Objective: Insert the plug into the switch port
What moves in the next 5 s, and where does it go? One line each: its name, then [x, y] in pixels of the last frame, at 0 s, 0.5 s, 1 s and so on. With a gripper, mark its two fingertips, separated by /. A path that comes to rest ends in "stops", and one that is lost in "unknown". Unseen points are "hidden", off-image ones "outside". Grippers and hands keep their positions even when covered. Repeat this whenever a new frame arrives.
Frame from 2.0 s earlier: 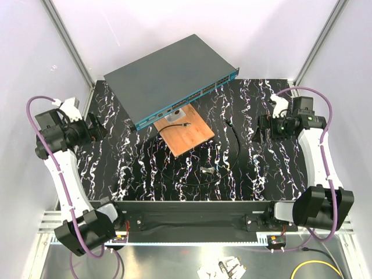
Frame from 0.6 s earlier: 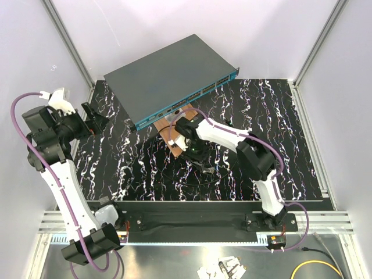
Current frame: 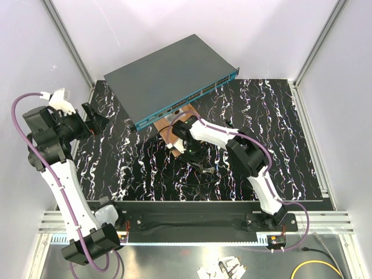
small silver transceiver plug: [207, 169] [203, 165] [214, 147] [217, 100] [210, 91] [206, 92] [197, 104] [187, 120] [187, 130] [191, 130] [191, 128]
robot's left gripper: [88, 124]/[107, 119] [90, 126]/[109, 121] [96, 115]/[115, 116] [137, 86]/[151, 100] [197, 101]/[211, 116] [199, 93]/[210, 103] [204, 98]/[204, 98] [175, 107]/[175, 107] [188, 127]/[188, 127] stops
robot's right gripper: [202, 172]/[205, 168] [203, 171]/[203, 171] [210, 143]/[210, 142] [219, 91]/[219, 90] [210, 79]/[211, 79] [208, 87]/[208, 87] [203, 96]/[210, 92] [213, 115]/[219, 102] [203, 141]/[207, 128] [196, 139]/[200, 126] [192, 134]/[194, 129]

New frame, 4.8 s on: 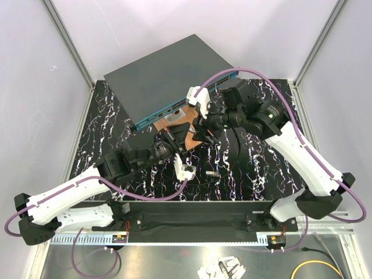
small silver transceiver plug: [192, 130] [190, 125] [189, 120] [188, 116] [183, 120] [180, 114] hidden hidden hidden hidden hidden
robot's left gripper: [189, 125]/[189, 125] [188, 123]/[187, 126] [149, 102]/[162, 120] [107, 120]/[124, 115] [126, 123]/[133, 113] [128, 122]/[134, 112] [132, 120]/[138, 110] [134, 117]/[139, 109] stops
robot's right gripper: [193, 138]/[197, 127] [192, 132]/[192, 132] [196, 126]/[196, 126] [191, 123]/[192, 123] [187, 127]/[187, 127] [187, 122]/[187, 122] [185, 117]/[185, 117] [184, 120]/[184, 120] [182, 119]/[182, 119] stops

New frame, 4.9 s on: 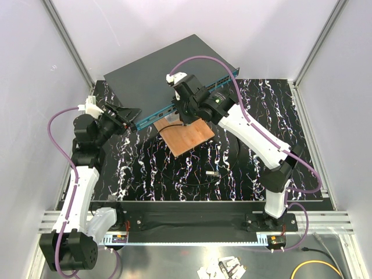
robot's right gripper: [184, 118]/[184, 118] [182, 117]/[183, 117] [181, 117]/[182, 117] [181, 117]/[182, 116] [181, 114]/[181, 114] [178, 111]/[178, 110] [179, 121]/[188, 114] [186, 115]/[189, 113] [180, 113]/[183, 111] [177, 108]/[180, 107] [178, 108]/[178, 107]

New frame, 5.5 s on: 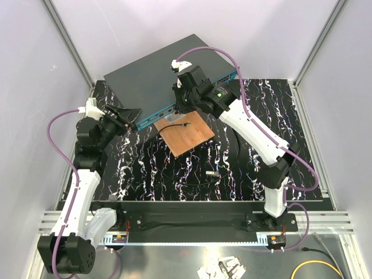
small silver transceiver plug: [212, 173] [212, 173] [212, 173] [212, 173] [212, 173] [213, 173] [212, 169] [205, 141] [196, 130] [193, 134] [193, 132]
robot's left gripper: [136, 117]/[141, 110] [135, 117]/[141, 110] [132, 118]/[139, 110] [108, 117]/[116, 108] [101, 105]/[114, 103] [106, 105]/[120, 107] [111, 105]/[126, 108] [147, 110]/[158, 122] [179, 125]/[186, 132] [184, 130]/[189, 132] [188, 129]/[188, 129]
robot's right gripper: [177, 107]/[177, 107] [178, 109]/[180, 108] [198, 133]/[211, 122] [217, 170]/[224, 159] [214, 173]/[220, 164] [213, 174]/[218, 166] [215, 170]/[215, 170] [210, 140]/[210, 140] [199, 137]/[199, 137] [196, 136]/[196, 136] [195, 146]/[200, 124]

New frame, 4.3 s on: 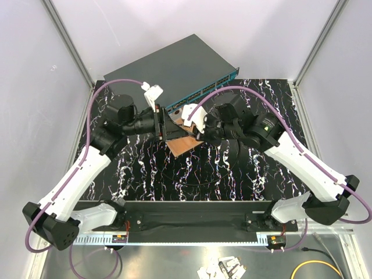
small silver transceiver plug: [192, 135] [193, 133] [193, 131] [191, 131] [189, 131] [184, 125] hidden hidden hidden hidden hidden
robot's left gripper: [183, 129]/[188, 133] [188, 130]/[188, 130] [188, 126]/[188, 126] [188, 125]/[188, 125] [185, 127]/[188, 126] [119, 97]/[127, 92] [115, 120]/[122, 108] [126, 118]/[130, 107] [133, 115]/[135, 108] stops
robot's right gripper: [197, 136]/[197, 136] [196, 136]/[196, 136] [202, 146]/[208, 124] [192, 138]/[195, 126] [191, 132]/[191, 131] [191, 136]/[192, 134] [181, 128]/[183, 127] [183, 129]/[184, 128] [182, 124]/[183, 123] [182, 122]/[183, 121] [181, 120]/[182, 119]

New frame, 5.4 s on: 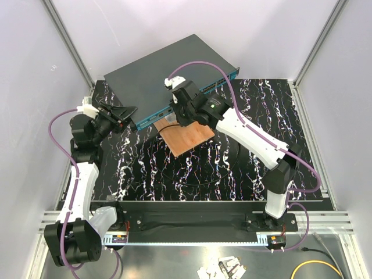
robot's right gripper: [180, 119]/[181, 119] [179, 118]/[180, 117] [178, 117]/[179, 116] [176, 118]/[188, 111] [185, 123]/[189, 121] [182, 115]/[183, 114] [179, 113]/[180, 112] [178, 112]/[178, 112] [178, 112]/[178, 112] [178, 112]/[178, 112] [189, 115]/[192, 114]

